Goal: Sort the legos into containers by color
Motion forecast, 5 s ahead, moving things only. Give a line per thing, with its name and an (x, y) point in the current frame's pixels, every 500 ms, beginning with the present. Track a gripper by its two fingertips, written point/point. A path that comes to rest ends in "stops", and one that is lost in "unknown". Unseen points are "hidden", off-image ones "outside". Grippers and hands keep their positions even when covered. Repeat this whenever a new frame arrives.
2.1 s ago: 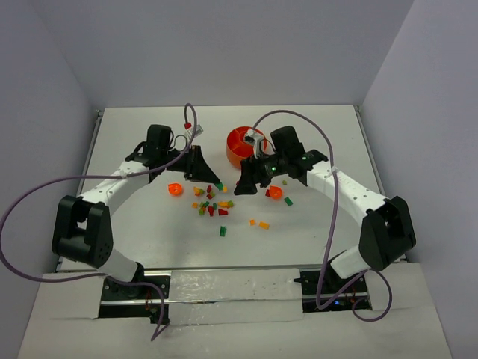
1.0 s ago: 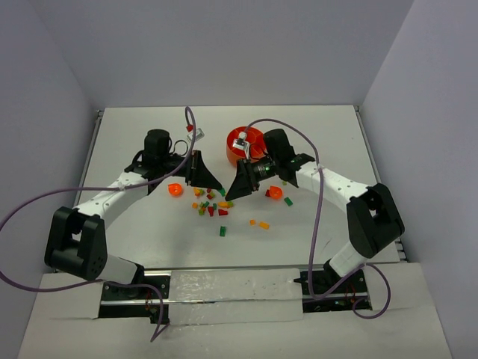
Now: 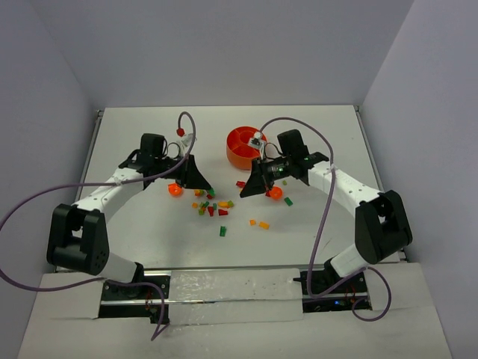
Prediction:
dark green lego brick: (211, 191) hidden (179, 180) (181, 181) (182, 182) (182, 182) (182, 182) (182, 182) (182, 182) hidden hidden
red rectangular lego brick: (240, 184) (240, 184) (240, 184) (240, 184) (240, 184) (240, 184) (240, 184) (240, 184) (240, 186) (243, 189) (243, 203)
flat green lego plate: (244, 188) (244, 188) (244, 188) (244, 188) (244, 188) (244, 188) (244, 188) (244, 188) (243, 190) (246, 193) (246, 208)
small yellow-orange lego brick: hidden (249, 188) (249, 188) (249, 188) (249, 188) (249, 188) (249, 188) (249, 188) (247, 190) (249, 190) (249, 204)
robot's left gripper: (209, 186)/(211, 186) (187, 168)/(190, 169) (177, 171)/(180, 172) (178, 175)/(190, 180) (212, 167)/(216, 178) (234, 177)/(233, 188) (241, 175)/(239, 185) (245, 181)/(242, 190) (242, 188)/(241, 191) (243, 189)/(243, 192) (242, 204)/(242, 207)
robot's right gripper: (240, 195)/(241, 194) (274, 194)/(277, 192) (286, 195)/(289, 194) (286, 198)/(296, 193) (274, 192)/(284, 187) (282, 187)/(291, 183) (283, 188)/(292, 184) (284, 188)/(293, 185) (284, 186)/(291, 183) (266, 179)/(272, 177) (252, 194)/(256, 187)

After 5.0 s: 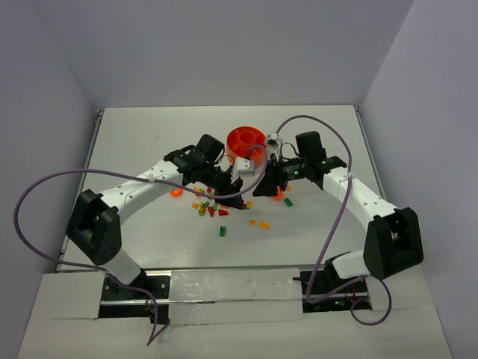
red rectangular lego brick: (243, 203) (243, 204) (243, 205) (243, 205) (243, 206) (242, 207) (237, 210) hidden hidden hidden (188, 212)
flat green lego plate: (246, 208) (246, 208) (246, 210) (246, 210) (248, 217) (251, 230) (249, 247) stops
small yellow-orange lego brick: (249, 204) (249, 205) (249, 206) (249, 206) (248, 203) (248, 198) (255, 191) hidden hidden hidden hidden
robot's left gripper: (242, 204)/(242, 207) (243, 206)/(243, 208) (244, 207)/(244, 209) (244, 206)/(244, 209) (244, 206)/(244, 209) (243, 207)/(243, 210) (237, 211)/(237, 213) (214, 201)/(216, 204) (202, 203)/(204, 206) (189, 206)/(190, 208) (192, 203)/(196, 211)
robot's right gripper: (252, 194)/(256, 188) (252, 205)/(254, 198) (250, 206)/(251, 199) (249, 205)/(250, 202) (249, 203)/(249, 202) (248, 196)/(248, 195) (255, 188)/(256, 187) (274, 191)/(276, 190) (279, 193)/(281, 192) (277, 193)/(280, 192) (271, 194)/(280, 190)

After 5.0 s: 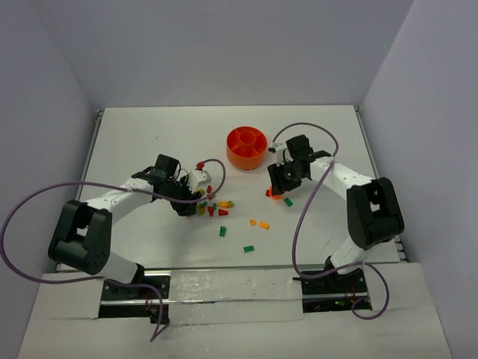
lime green lego brick: (202, 212) (202, 212) (202, 212) hidden hidden hidden hidden (223, 205) stops
tiny orange lego piece: (203, 209) (203, 209) hidden hidden hidden hidden hidden (228, 206) stops
robot's left gripper: (191, 204)/(196, 213) (196, 207)/(197, 214) (194, 206)/(195, 212) (197, 207)/(198, 216) (200, 210)/(201, 218) (203, 209)/(203, 215) (205, 207)/(205, 211) (221, 202)/(220, 205) (222, 206)/(222, 207) stops
robot's right gripper: (272, 194)/(280, 190) (270, 191)/(278, 187) (269, 191)/(278, 187) (269, 191)/(277, 188) (269, 191)/(277, 188) (269, 192)/(277, 189) (265, 193)/(272, 190) (247, 186)/(251, 182) (240, 198)/(241, 194) (236, 206)/(235, 198) (231, 207)/(231, 200)

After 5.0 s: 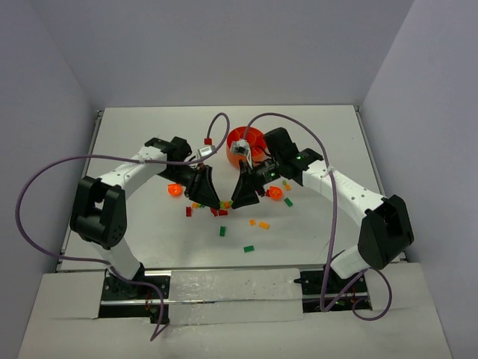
lime green lego brick: (222, 205) (222, 205) (222, 205) (222, 205) (218, 199) (208, 198) hidden hidden (187, 200) stops
tiny orange lego piece: (226, 206) (226, 206) (226, 206) hidden (226, 206) (235, 201) (247, 192) hidden (258, 199) stops
robot's left gripper: (221, 206)/(220, 207) (221, 206)/(220, 207) (221, 206)/(220, 207) (221, 206)/(220, 207) (217, 199)/(216, 200) (207, 196)/(207, 197) (190, 194)/(192, 196) (183, 197)/(186, 198) (184, 194)/(194, 198) (181, 182)/(195, 188) (169, 168)/(185, 178)
robot's right gripper: (231, 206)/(231, 199) (227, 204)/(227, 198) (225, 207)/(224, 201) (224, 206)/(224, 205) (225, 204)/(225, 204) (238, 198)/(238, 198) (249, 192)/(249, 191) (249, 197)/(250, 196) (244, 200)/(248, 194) (233, 197)/(232, 188) (235, 206)/(232, 197)

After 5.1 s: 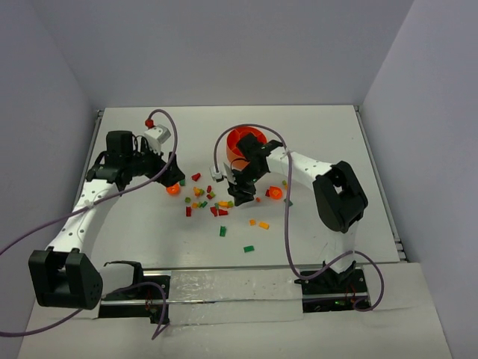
long yellow-orange lego piece: (223, 204) (223, 204) (224, 200) (224, 195) (222, 191) (217, 186) (214, 180) (211, 175) (209, 178) (209, 177) (206, 182)
lime green lego brick: (230, 203) (230, 203) hidden hidden hidden hidden hidden hidden hidden hidden (231, 177)
robot's left gripper: (167, 165)/(184, 175) (165, 167)/(183, 178) (166, 169)/(183, 180) (168, 170)/(184, 181) (180, 179)/(191, 182) (197, 189)/(200, 187) (203, 187)/(205, 185) (206, 183)/(207, 181) (208, 182)/(209, 181) (211, 179)/(211, 179) (206, 186)/(206, 186)
robot's right gripper: (235, 206)/(232, 196) (231, 206)/(228, 197) (231, 210)/(228, 202) (230, 207)/(229, 204) (225, 187)/(226, 185) (218, 186)/(219, 186) (214, 174)/(214, 174) (213, 175)/(214, 176) (211, 178)/(211, 179) (212, 177)/(212, 178) (228, 174)/(229, 174)

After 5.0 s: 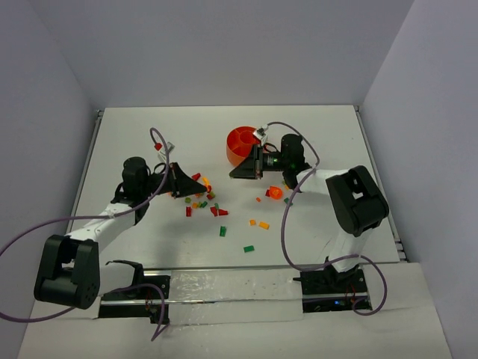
long yellow-orange lego piece: (206, 182) (202, 192) (199, 195) (199, 195) (203, 194) (206, 194) (207, 194) (207, 194) hidden hidden hidden
lime green lego brick: (231, 177) hidden (247, 205) stops
robot's left gripper: (206, 188)/(206, 188) (201, 200)/(202, 200) (198, 202)/(199, 202) (200, 204)/(201, 204) (204, 203)/(205, 203) (206, 202)/(206, 202) (209, 201)/(209, 201) (207, 201)/(208, 201) (204, 201)/(205, 201) (200, 214)/(201, 214) (196, 218)/(197, 221)
robot's right gripper: (229, 174)/(230, 175) (241, 199)/(243, 198) (241, 204)/(249, 202) (227, 189)/(232, 187) (215, 192)/(220, 191) (209, 194)/(215, 192) (208, 190)/(213, 188) (209, 195)/(210, 195) (223, 185)/(223, 185) (252, 191)/(252, 191) (252, 190)/(256, 189)

